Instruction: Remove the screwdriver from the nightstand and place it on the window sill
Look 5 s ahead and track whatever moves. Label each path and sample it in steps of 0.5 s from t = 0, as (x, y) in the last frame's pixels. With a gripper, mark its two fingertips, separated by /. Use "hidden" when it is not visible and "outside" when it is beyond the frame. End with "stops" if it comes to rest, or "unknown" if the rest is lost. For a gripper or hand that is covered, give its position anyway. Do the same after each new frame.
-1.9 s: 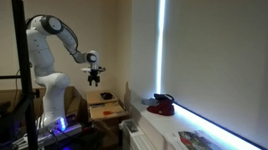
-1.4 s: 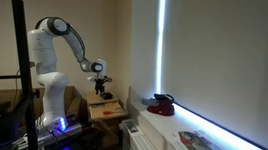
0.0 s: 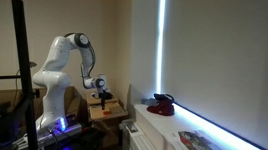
orange-handled screwdriver: (110, 112) (110, 112) (110, 112) (110, 113) (112, 114) (114, 111) (117, 105) (124, 101) (133, 100) (139, 100) (153, 105)
gripper: (104, 109)/(104, 107) (105, 112)/(106, 109) (107, 116)/(108, 111) (106, 116)/(107, 112) (107, 116)/(107, 114) (107, 116)/(107, 115) (111, 108)/(111, 107) (116, 104)/(116, 103) (126, 101)/(128, 99) (132, 98)/(134, 96) (147, 104)/(149, 102)

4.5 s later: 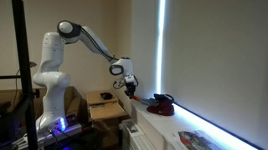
orange-handled screwdriver: (138, 100) (152, 104) (153, 106) (153, 109) (151, 111) (144, 115) (142, 116) (142, 116) (142, 116) (152, 110) (155, 108)
gripper: (131, 99)/(133, 97) (146, 103)/(148, 101) (147, 106)/(149, 105) (148, 107)/(151, 105) (143, 110)/(146, 109) (136, 114)/(139, 112) (132, 117)/(134, 115) (133, 116)/(135, 114) (136, 116)/(139, 114) (149, 105)/(152, 103) (150, 106)/(153, 104)

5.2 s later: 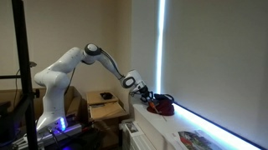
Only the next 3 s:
orange-handled screwdriver: (155, 108) (152, 109) (150, 111) (148, 112) stops
gripper: (150, 105)/(153, 103) (148, 105)/(151, 104) (146, 107)/(149, 105) (143, 112)/(146, 110) (143, 112)/(146, 110) (143, 113)/(149, 109) (138, 113)/(147, 111)

